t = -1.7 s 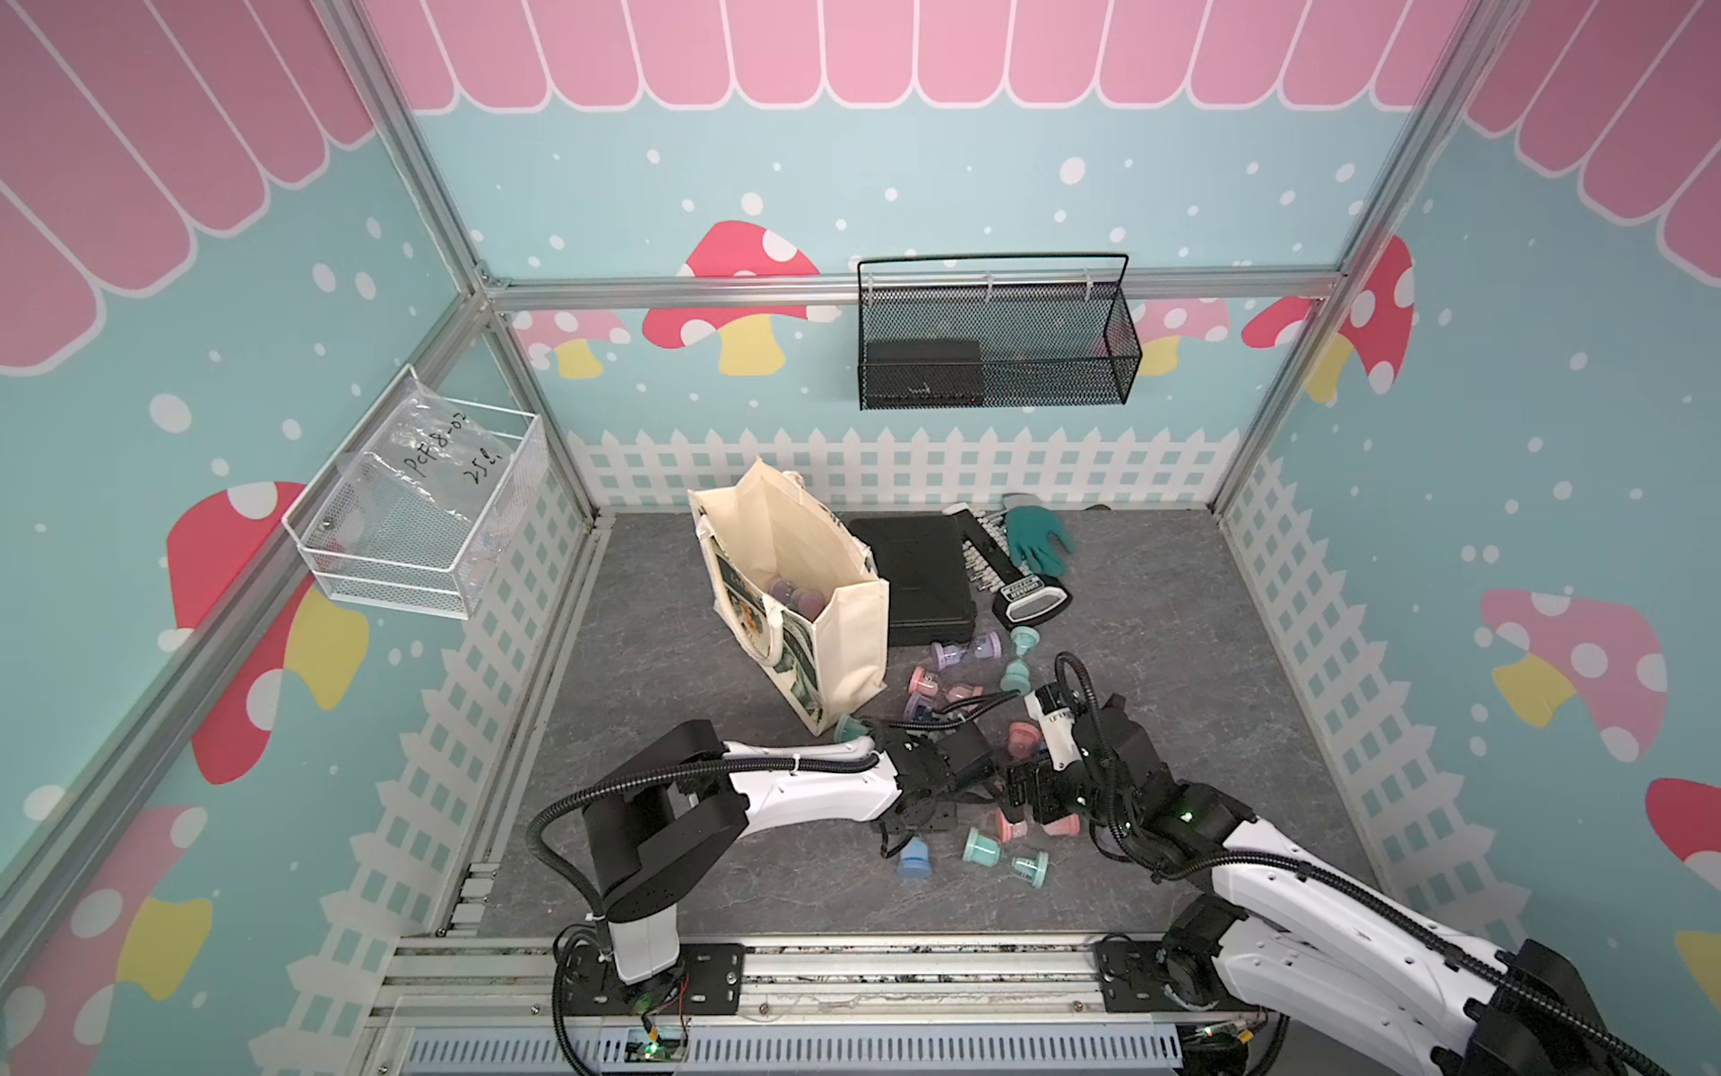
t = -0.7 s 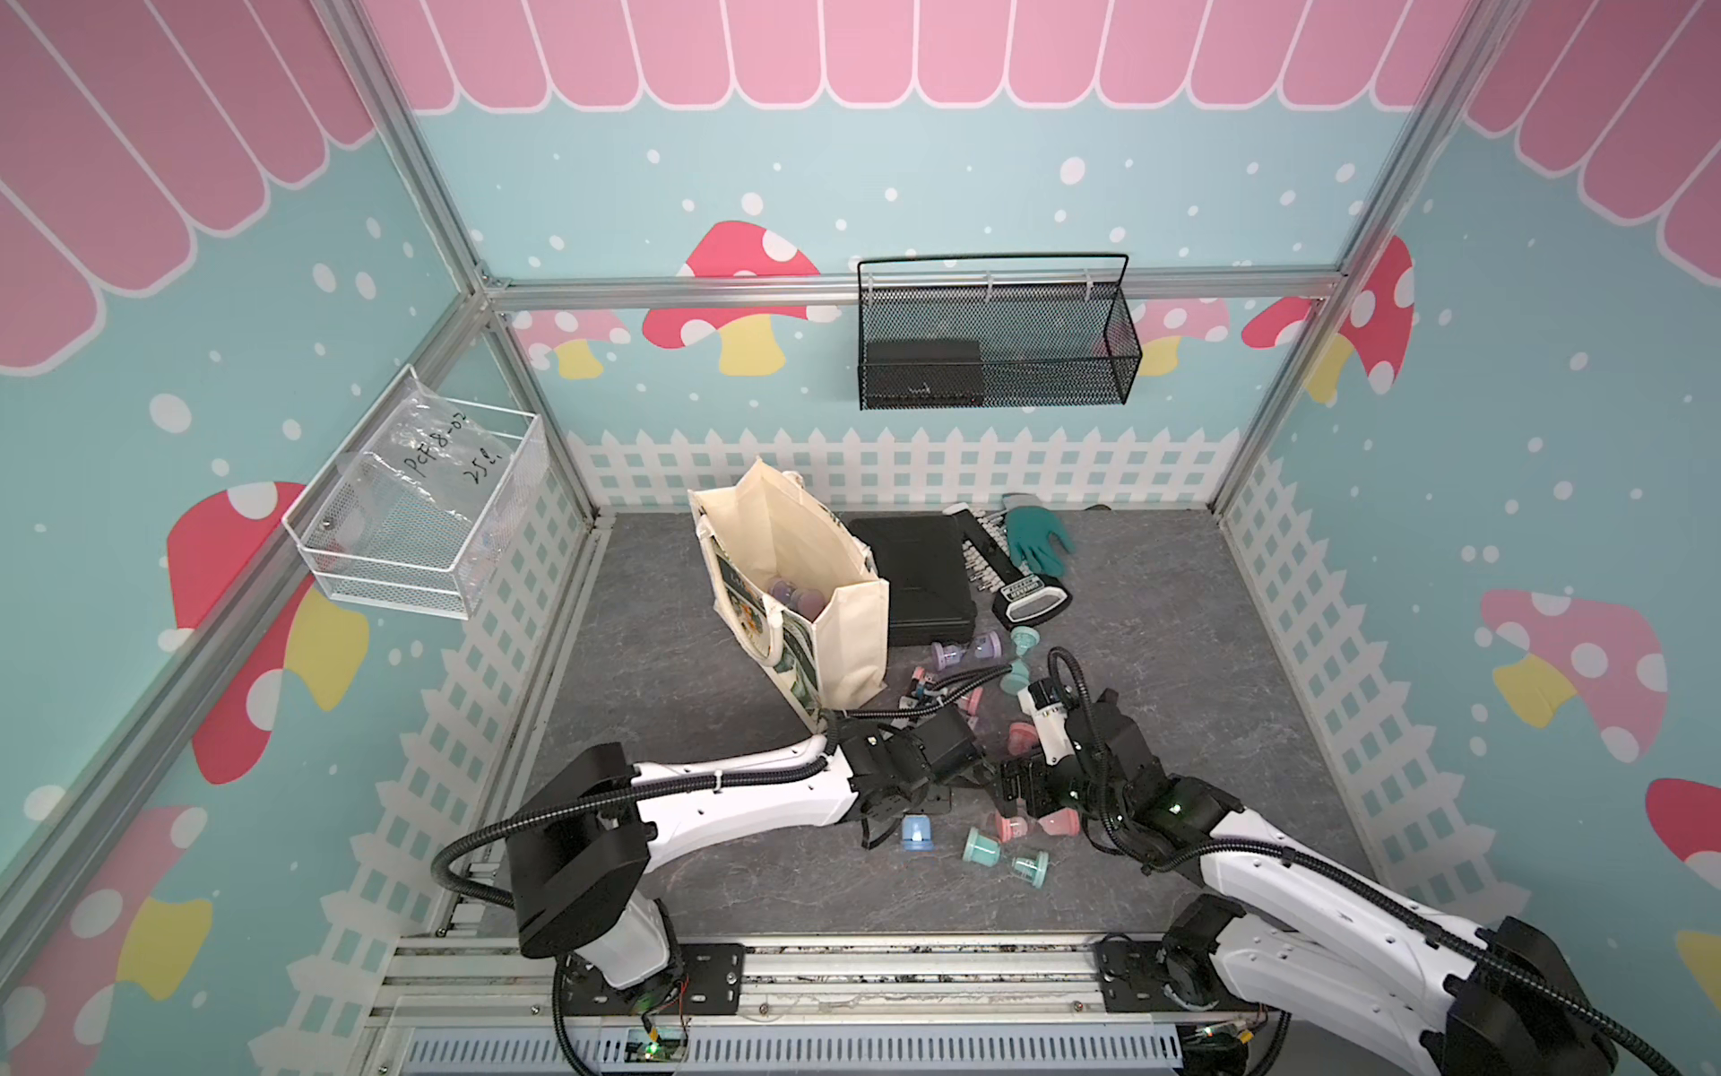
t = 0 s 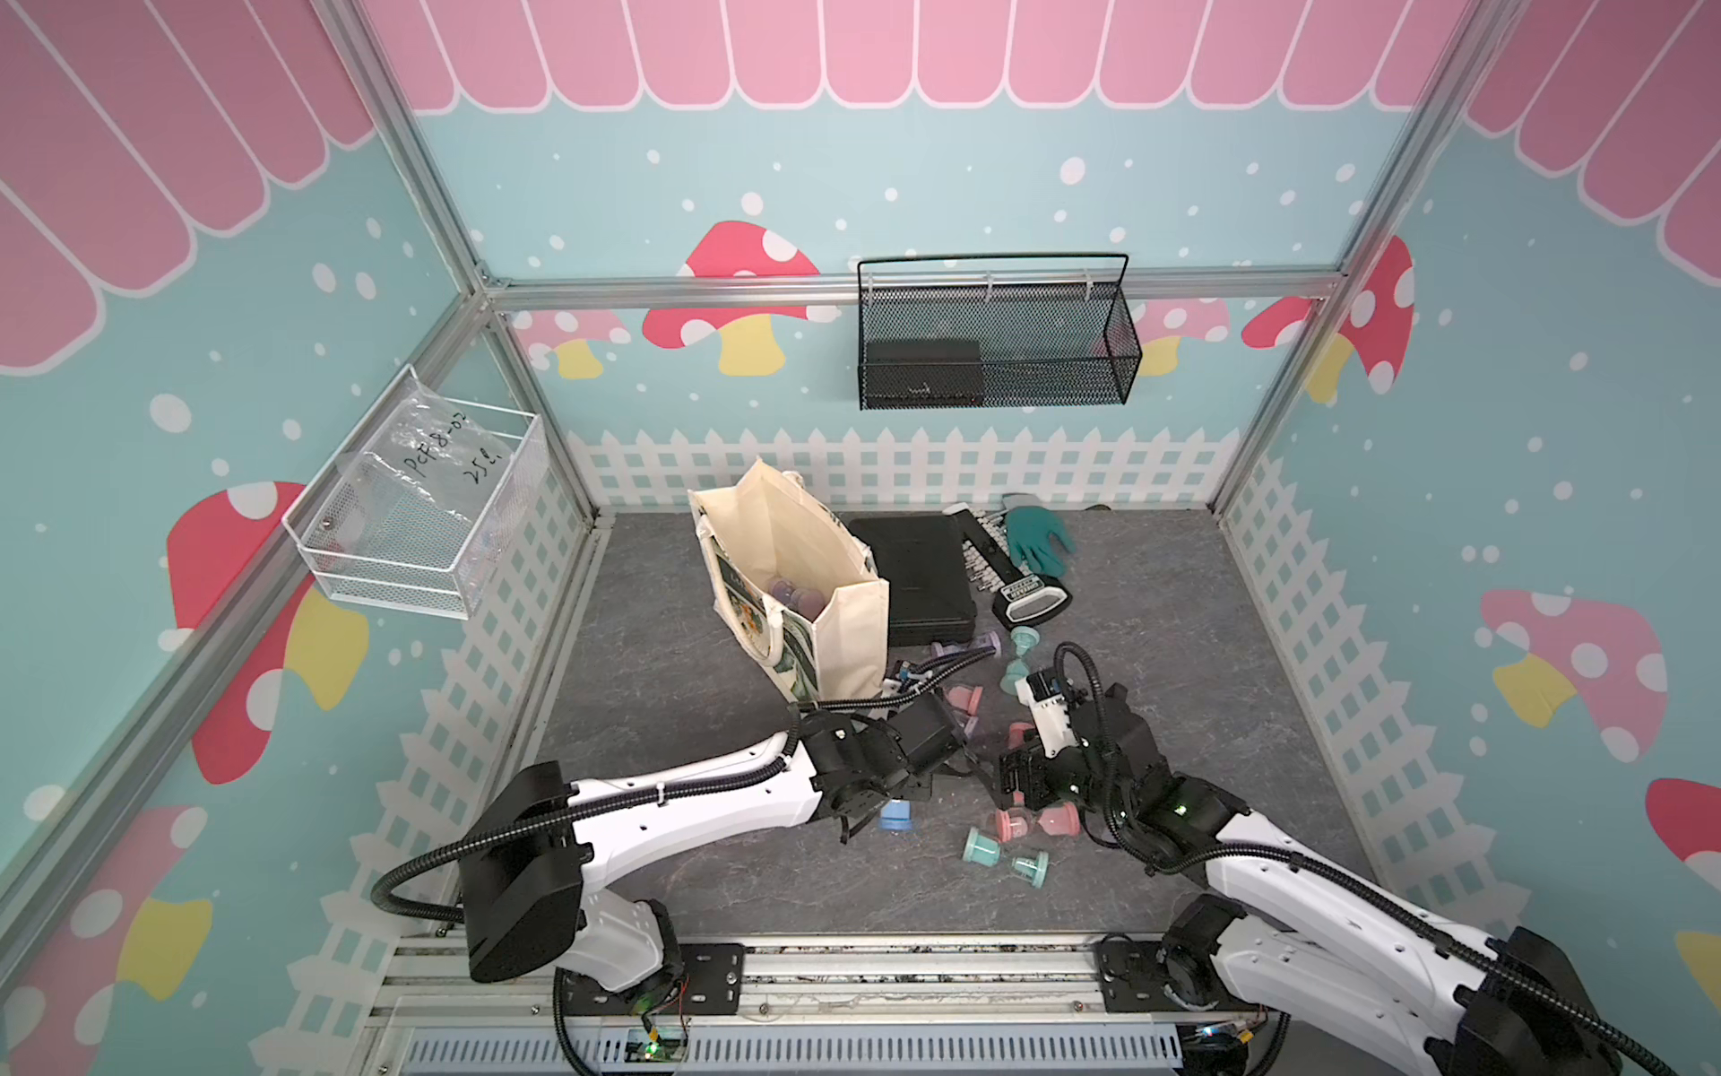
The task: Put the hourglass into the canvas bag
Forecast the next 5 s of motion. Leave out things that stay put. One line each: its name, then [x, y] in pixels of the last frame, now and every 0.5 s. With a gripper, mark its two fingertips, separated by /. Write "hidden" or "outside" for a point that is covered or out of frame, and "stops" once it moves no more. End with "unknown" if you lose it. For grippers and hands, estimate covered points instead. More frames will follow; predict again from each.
blue hourglass: [898, 799] [874, 750] [853, 682] [837, 638] [816, 570] [813, 576] [810, 589] hidden hidden hidden [796, 584]
robot's left gripper: [907, 810]/[934, 810] [904, 776]/[932, 777] [874, 728]/[902, 730] [842, 626]/[872, 627] [800, 546]/[831, 541] [779, 511]/[806, 500] [779, 546]/[800, 534] [791, 581]/[811, 570] [789, 587]/[818, 570] [780, 558]/[814, 538] [770, 524]/[810, 502]
robot's right gripper: [979, 773]/[1036, 754] [974, 768]/[1030, 749] [963, 745]/[1015, 720] [947, 720]/[995, 686] [924, 680]/[968, 639] [907, 663]/[948, 620] [902, 657]/[943, 613] [902, 656]/[944, 612] [908, 652]/[951, 610] stops

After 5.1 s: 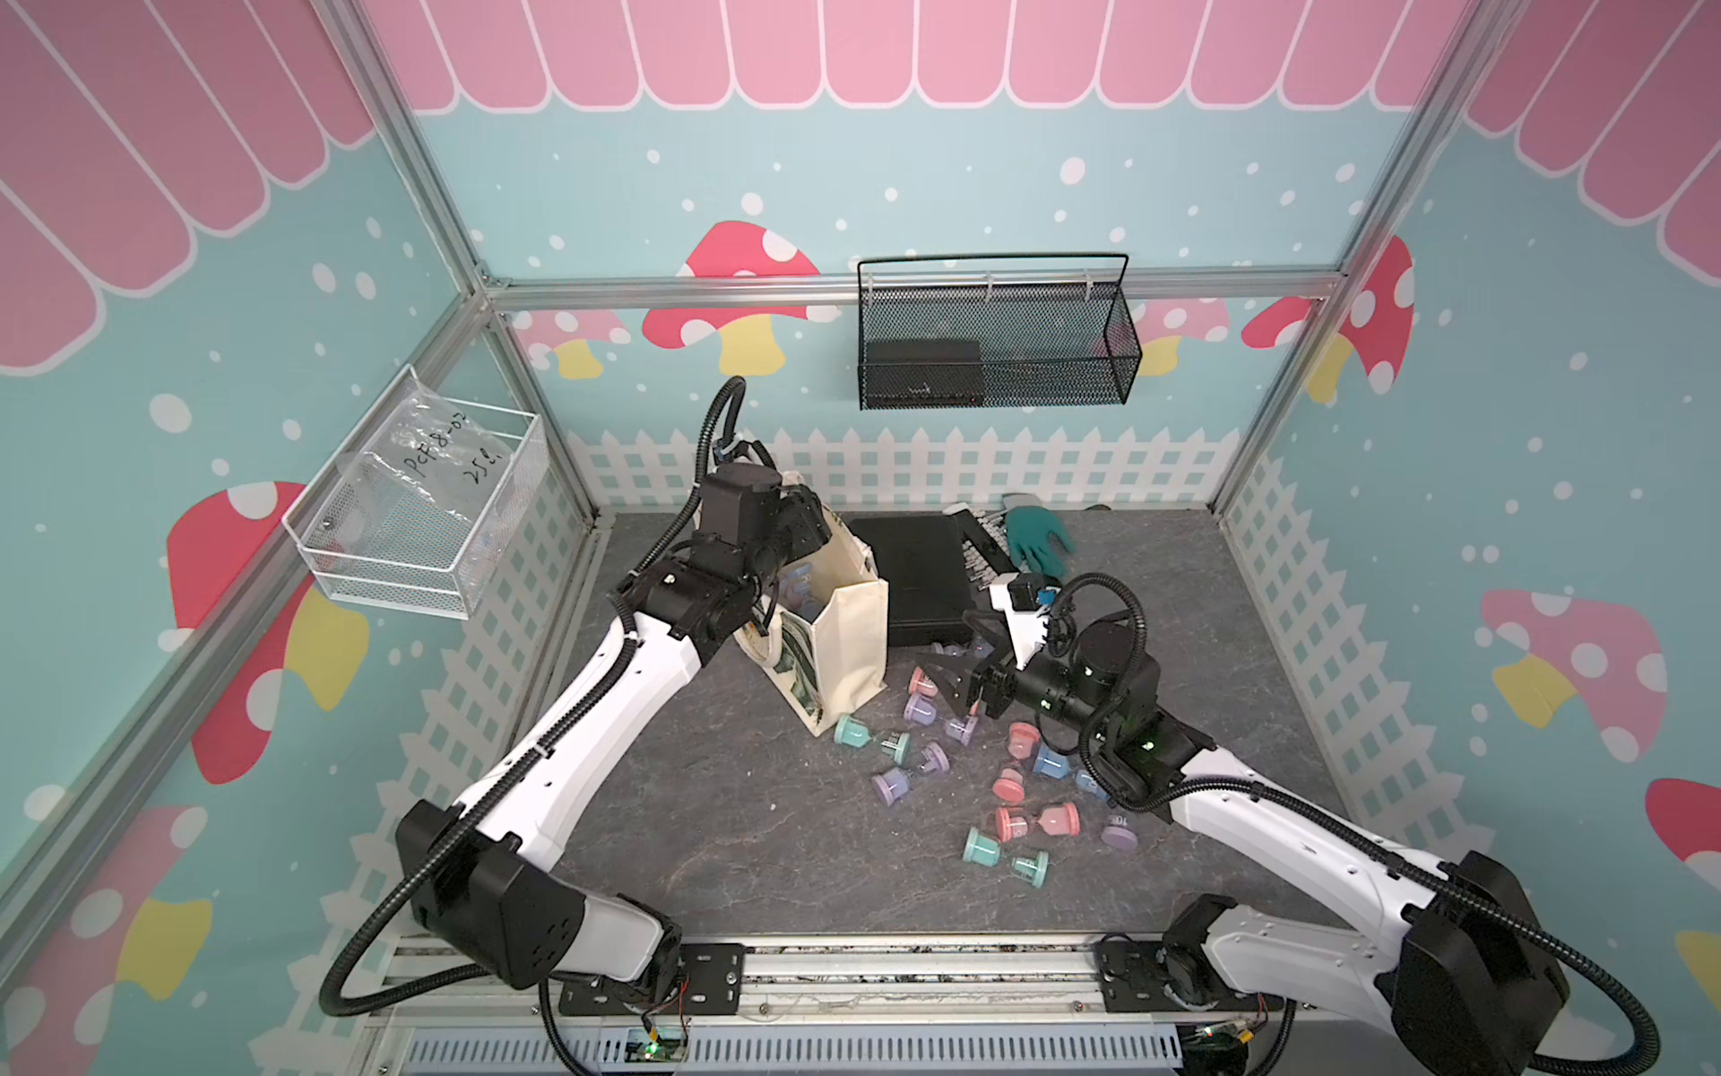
purple hourglass: [912, 772] [912, 772] [912, 772] [912, 772] [912, 774] [912, 777] [914, 780] [912, 783] [904, 771] [889, 752] [869, 691]
robot's left gripper: [773, 520]/[817, 500] [822, 584]/[875, 586] [874, 670]/[921, 688] [906, 735]/[944, 760] [921, 748]/[953, 773] [925, 756]/[954, 778] [931, 759]/[954, 778] [928, 761]/[950, 778] [924, 739]/[948, 755] [905, 697]/[933, 710] [875, 617]/[907, 626]
robot's right gripper: [919, 655]/[963, 616] [936, 680]/[984, 647] [955, 740]/[1002, 710] [967, 766]/[1013, 742] [972, 774]/[1018, 751] [972, 775]/[1019, 753] [972, 776]/[1019, 753] [973, 774]/[1021, 752] [972, 765]/[1020, 740] [961, 737]/[1010, 706] [939, 696]/[985, 658]

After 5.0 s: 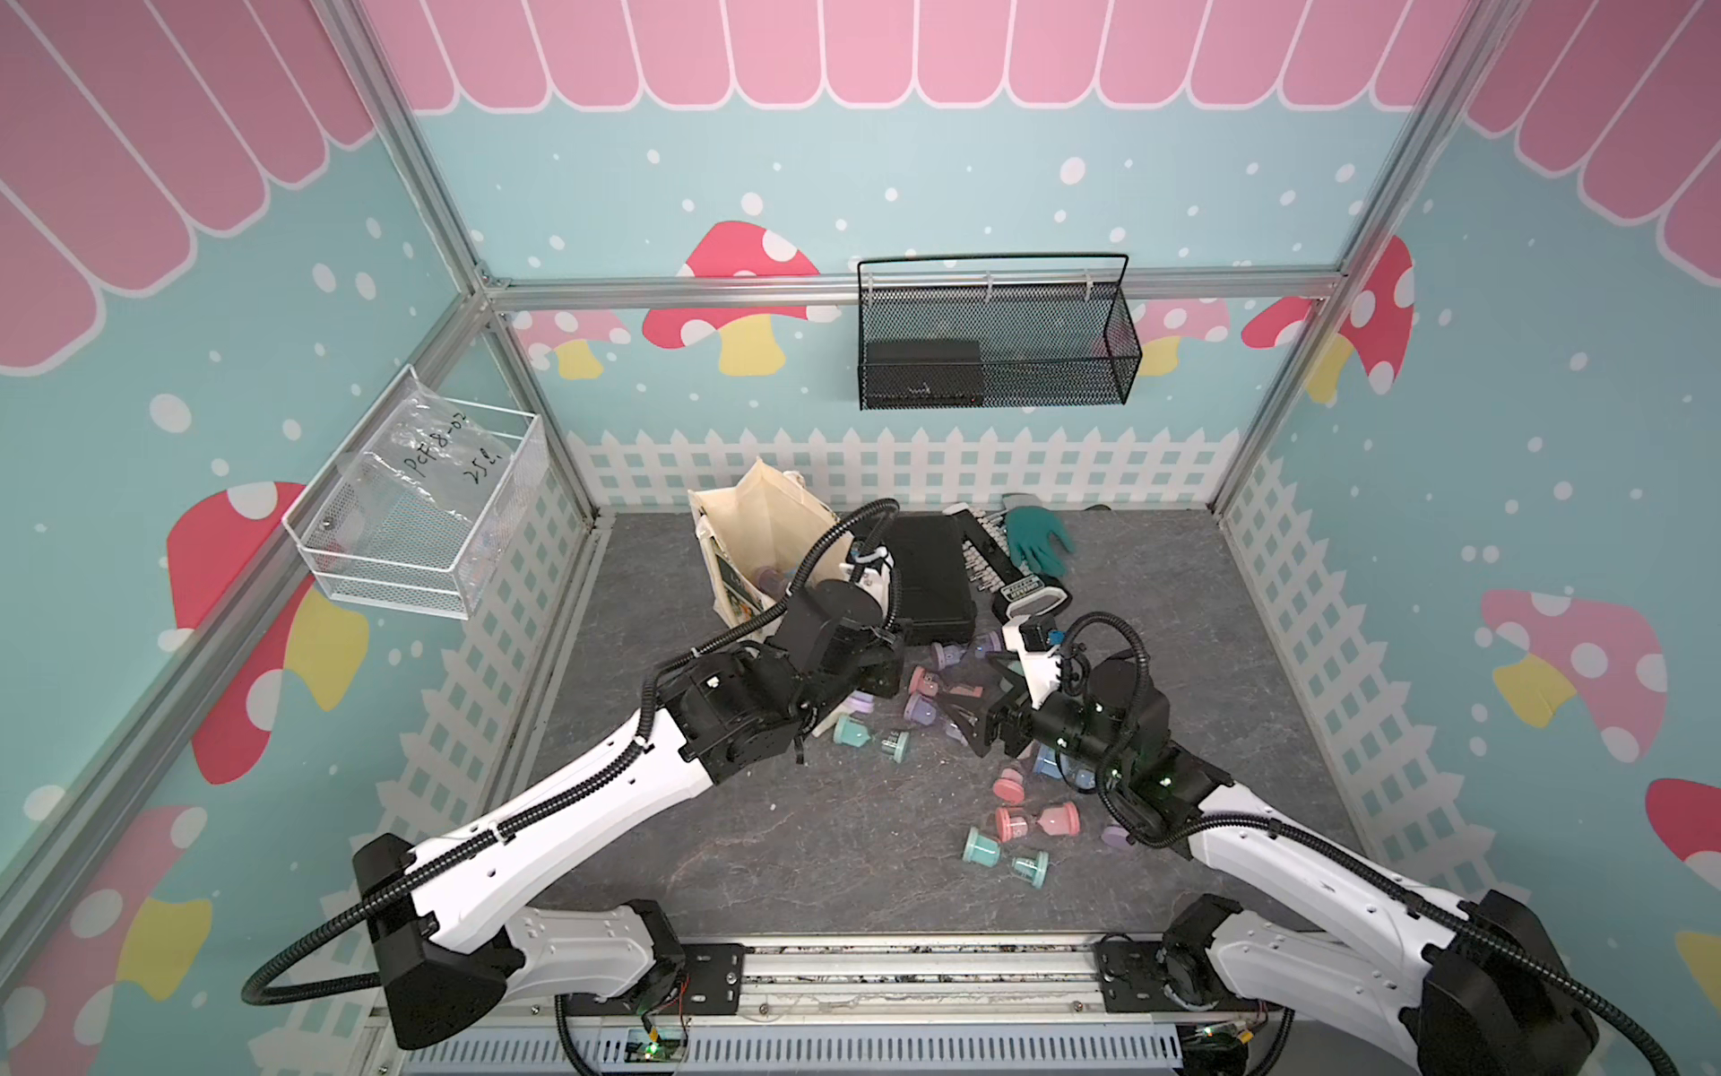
purple hourglass: [869, 691] [820, 592] [817, 560] hidden hidden hidden hidden [801, 594] hidden hidden hidden
robot's left gripper: [875, 618]/[907, 626] [803, 521]/[836, 517] [789, 504]/[817, 493] [782, 534]/[806, 520] [780, 559]/[803, 545] [776, 570]/[805, 552] [763, 537]/[798, 512] [767, 523]/[806, 497] [788, 608]/[832, 588] [823, 716]/[864, 692] [841, 746]/[879, 715]
robot's right gripper: [939, 696]/[985, 658] [919, 669]/[957, 621] [902, 657]/[938, 605] [899, 660]/[936, 604] [904, 663]/[941, 607] [909, 662]/[947, 605] [913, 661]/[950, 603] [920, 684]/[957, 632] [930, 725]/[968, 681] [937, 748]/[976, 706] [935, 750]/[972, 706]

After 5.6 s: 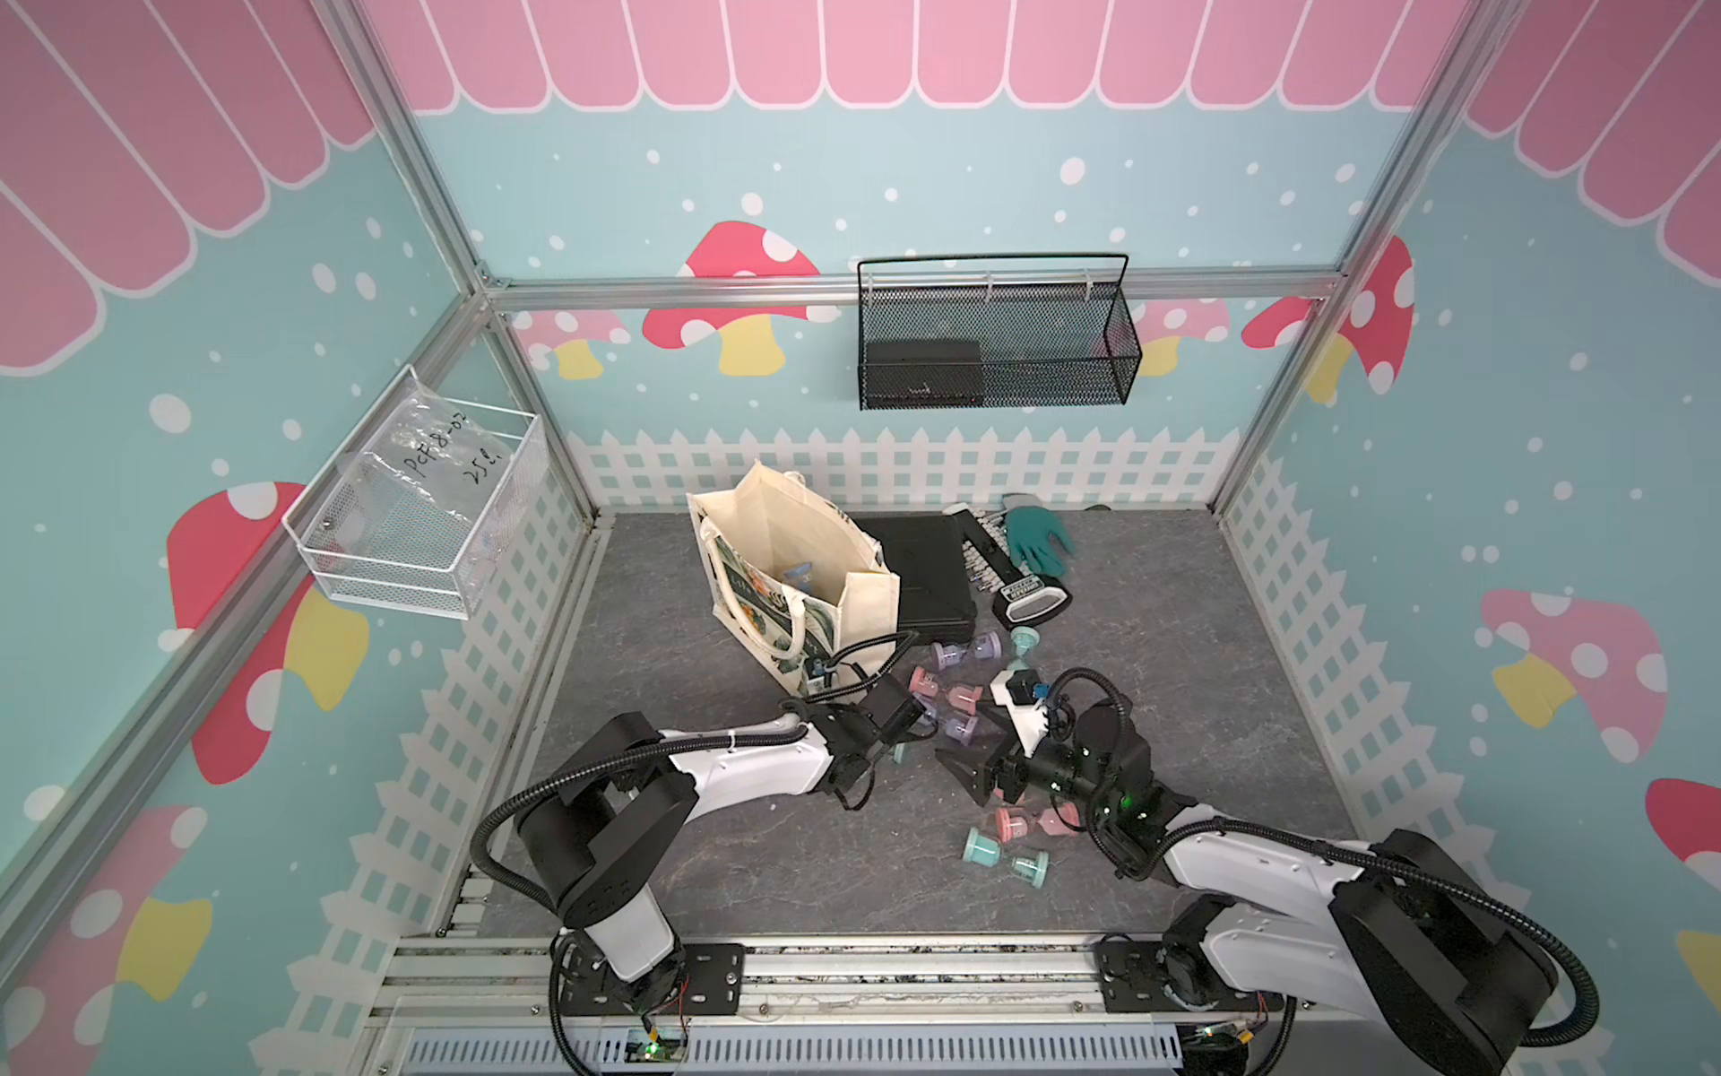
teal hourglass: [877, 742] [878, 741] [879, 740] [878, 750] [871, 771] [867, 774] [846, 741] [828, 678] [812, 601] [804, 571] [804, 574]
robot's left gripper: [844, 755]/[879, 721] [838, 747]/[869, 716] [841, 744]/[864, 720] [838, 750]/[860, 727] [834, 754]/[855, 736] [838, 755]/[860, 740] [814, 705]/[841, 693] [794, 636]/[823, 627] [771, 546]/[801, 535] [770, 518]/[795, 506] [770, 541]/[793, 529]
robot's right gripper: [937, 751]/[975, 707] [938, 748]/[976, 704] [938, 747]/[978, 703] [939, 745]/[980, 702] [940, 743]/[981, 701] [943, 742]/[985, 700] [930, 707]/[970, 662] [917, 681]/[953, 632] [906, 652]/[942, 601] [897, 631]/[933, 579] [896, 633]/[934, 582]

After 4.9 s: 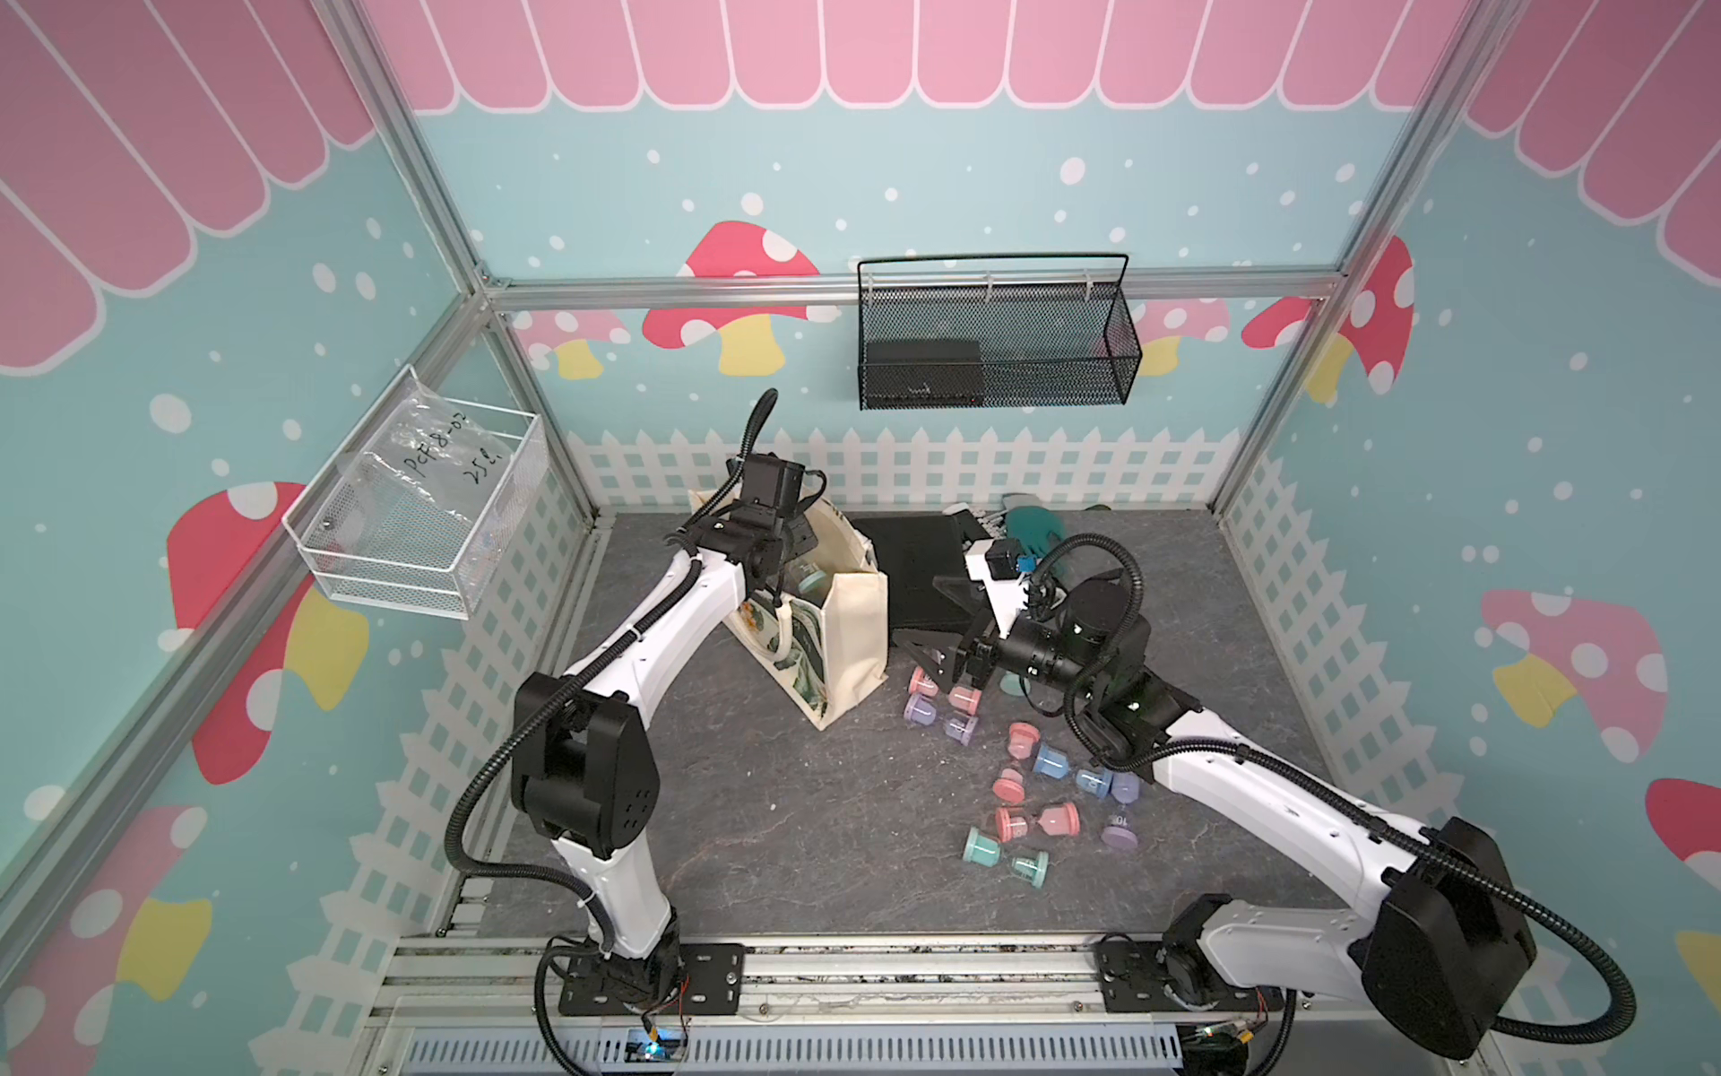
robot's left gripper: [769, 539]/[793, 527] [771, 550]/[794, 539] [766, 555]/[799, 542] [760, 545]/[802, 528] [769, 503]/[820, 481] [823, 573]/[877, 558] [877, 652]/[927, 637] [901, 704]/[946, 686] [909, 712]/[950, 691] [903, 719]/[942, 699] [904, 721]/[940, 703]
robot's right gripper: [896, 633]/[934, 582] [897, 631]/[935, 581] [898, 629]/[938, 580] [900, 624]/[943, 577] [921, 635]/[970, 594] [938, 682]/[989, 648] [958, 711]/[1013, 683] [970, 718]/[1028, 695] [984, 719]/[1041, 701] stops

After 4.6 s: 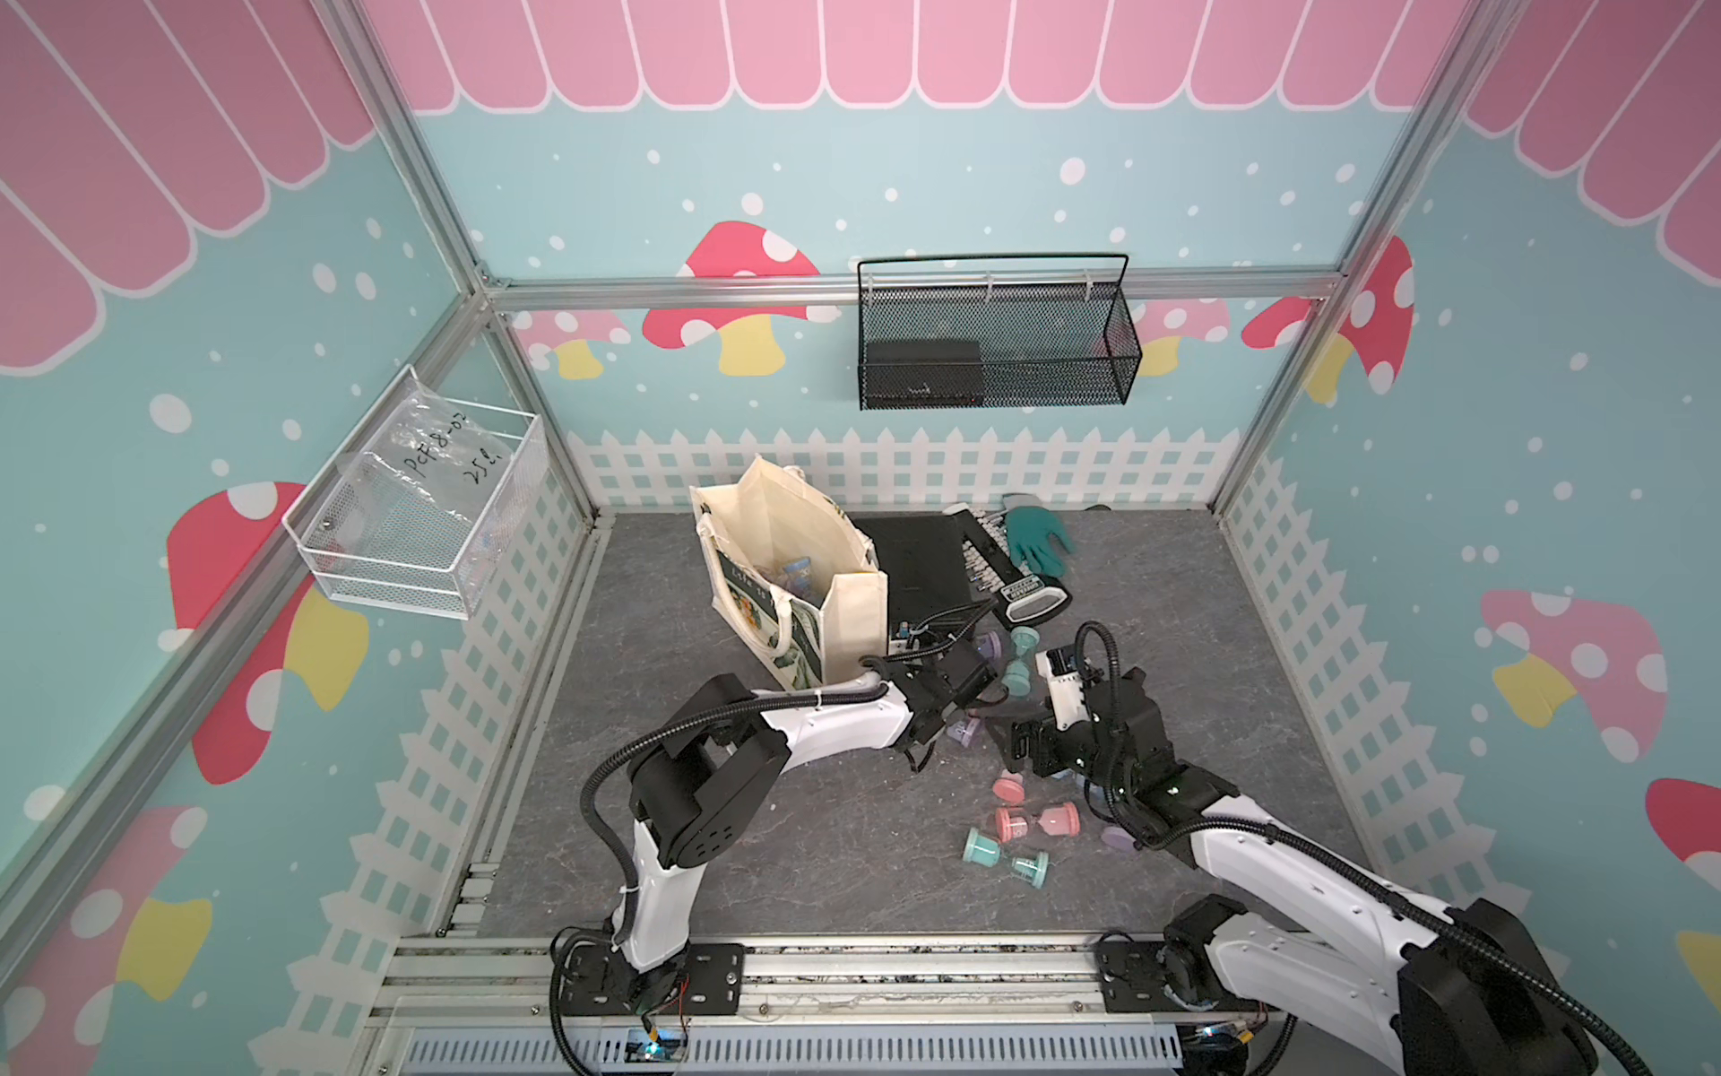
purple hourglass: [944, 721] [944, 721] [944, 721] [938, 716] [934, 700] [918, 664] [885, 615] [826, 546] [808, 534] [805, 556] [801, 581]
robot's left gripper: [903, 719]/[940, 699] [905, 721]/[940, 703] [904, 721]/[934, 706] [900, 715]/[929, 699] [894, 695]/[925, 679] [867, 651]/[902, 638] [834, 586]/[874, 578] [769, 515]/[808, 504] [754, 513]/[787, 502] [765, 539]/[797, 532] [768, 570]/[799, 566]
robot's right gripper: [987, 721]/[1044, 703] [989, 721]/[1046, 704] [990, 720]/[1046, 703] [990, 717]/[1047, 700] [992, 704]/[1047, 680] [976, 688]/[1025, 654] [960, 667]/[1003, 626] [930, 651]/[968, 604] [918, 649]/[954, 601] stops

